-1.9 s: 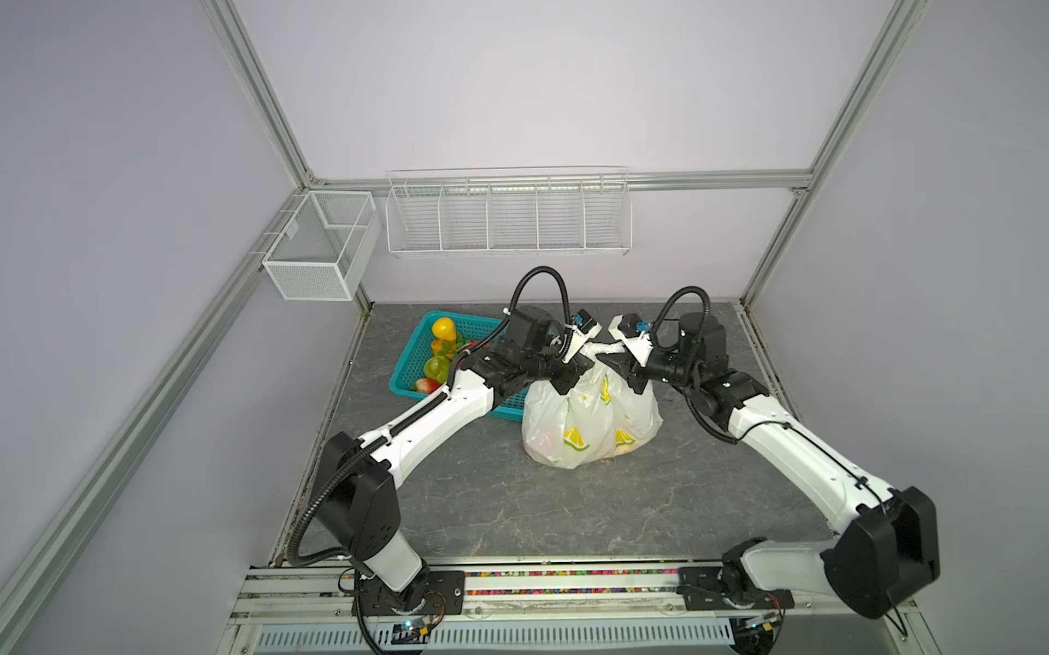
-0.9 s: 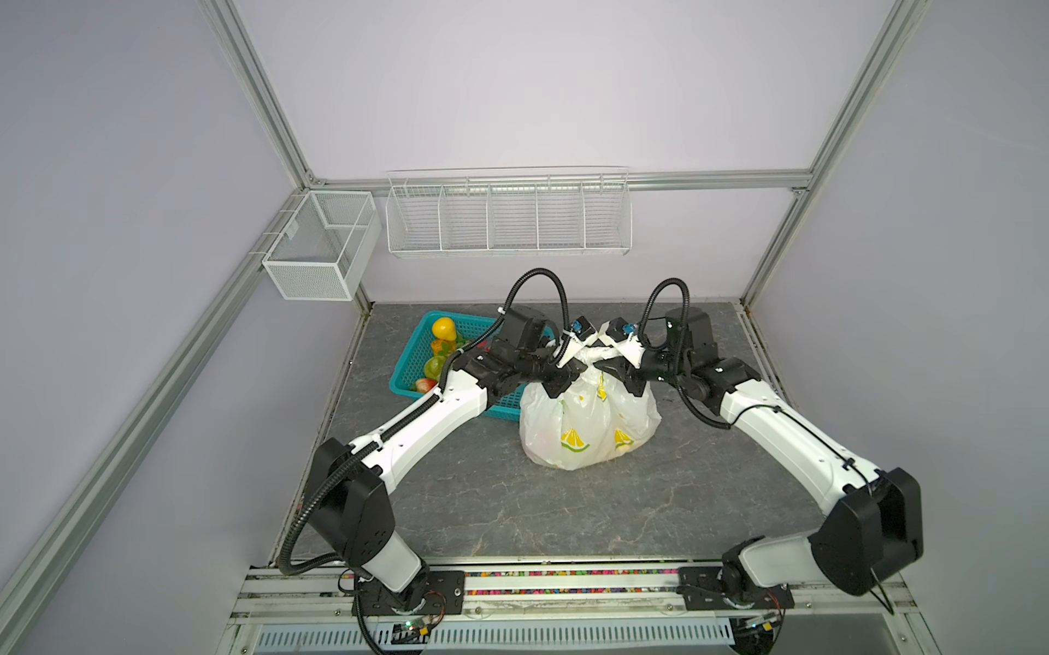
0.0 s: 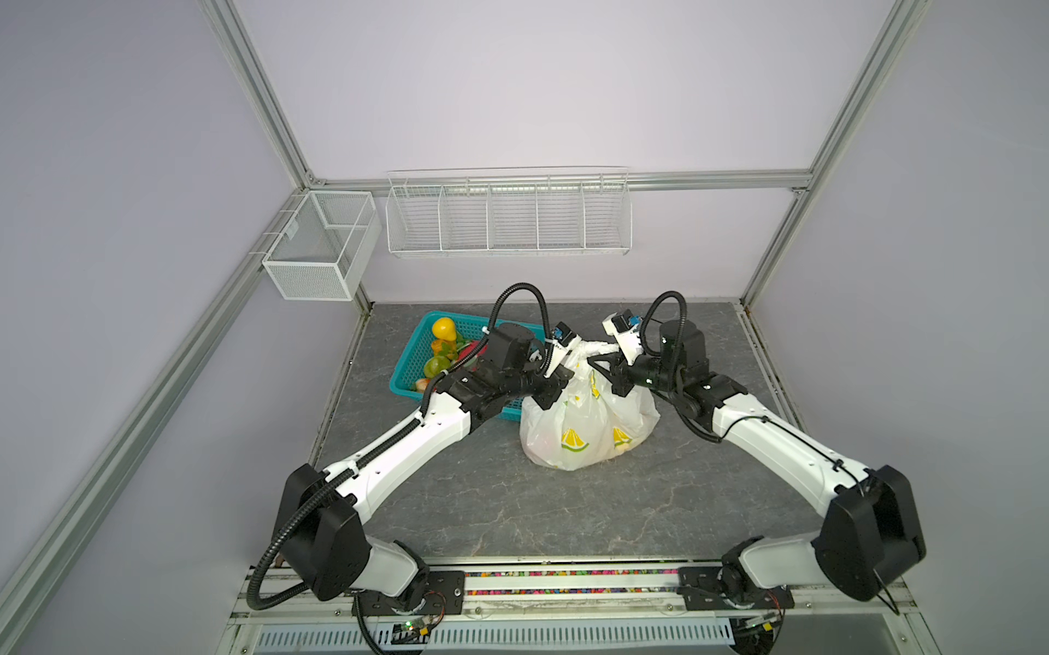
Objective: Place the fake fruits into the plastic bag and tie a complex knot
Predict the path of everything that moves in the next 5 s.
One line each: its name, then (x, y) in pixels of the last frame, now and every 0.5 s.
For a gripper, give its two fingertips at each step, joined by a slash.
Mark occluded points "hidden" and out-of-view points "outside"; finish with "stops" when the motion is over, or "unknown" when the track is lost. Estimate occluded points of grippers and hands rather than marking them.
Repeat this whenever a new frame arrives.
robot's left gripper: (572, 374)/(572, 374) (591, 369)/(592, 369) (583, 377)/(596, 385) (578, 382)/(591, 390) (574, 384)/(588, 394) (552, 372)/(564, 381) (558, 370)/(566, 373) (570, 363)/(575, 365) stops
robot's right gripper: (588, 360)/(588, 359) (587, 350)/(588, 350) (592, 346)/(593, 346) (586, 342)/(586, 342) (581, 349)/(581, 349) (581, 352)/(581, 351) (581, 353)/(581, 352) (581, 353)/(581, 353) (580, 355)/(581, 355) (593, 367)/(603, 356) (616, 378)/(624, 369)

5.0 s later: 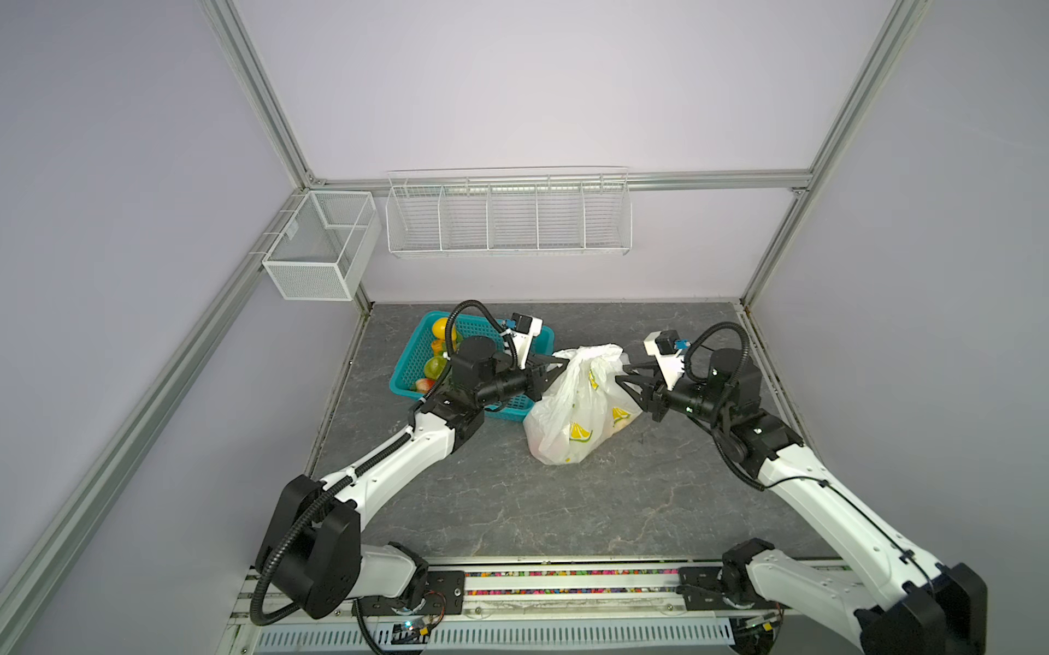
white plastic bag: (582, 406) (582, 406) (583, 406) (584, 406) (586, 408) (588, 413) (595, 417) (601, 418) stops
robot's left gripper: (567, 363)/(568, 363) (568, 363)/(568, 363) (569, 364)/(569, 364) (567, 362)/(567, 363) (546, 363)/(546, 363) (517, 384)/(518, 384) (522, 387)/(523, 387) (520, 389)/(521, 389) (510, 383)/(518, 384) (440, 366)/(475, 366) (366, 419)/(409, 401)
robot's right gripper: (616, 378)/(624, 369) (604, 367)/(611, 358) (604, 357)/(610, 350) (612, 353)/(613, 353) (636, 378)/(636, 377) (650, 410)/(650, 410) (668, 404)/(668, 404) (673, 405)/(673, 405) (675, 404)/(689, 405) (691, 365)/(731, 367) (711, 385)/(750, 393)

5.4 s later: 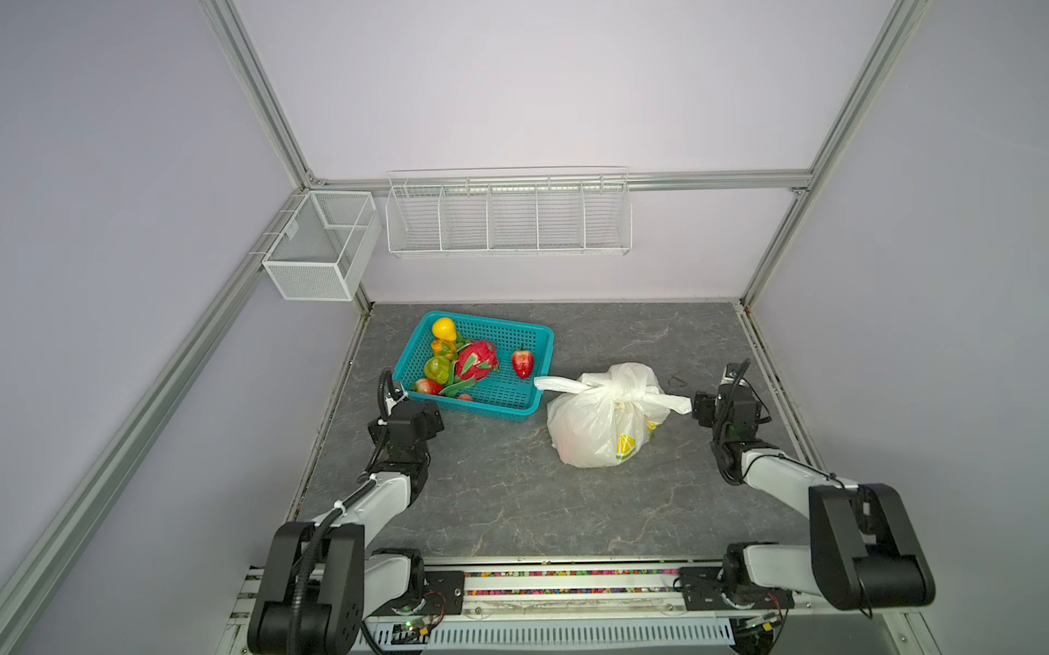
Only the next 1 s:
robot's left gripper: (383, 418)/(424, 404) (392, 399)/(432, 390) (399, 394)/(438, 387)

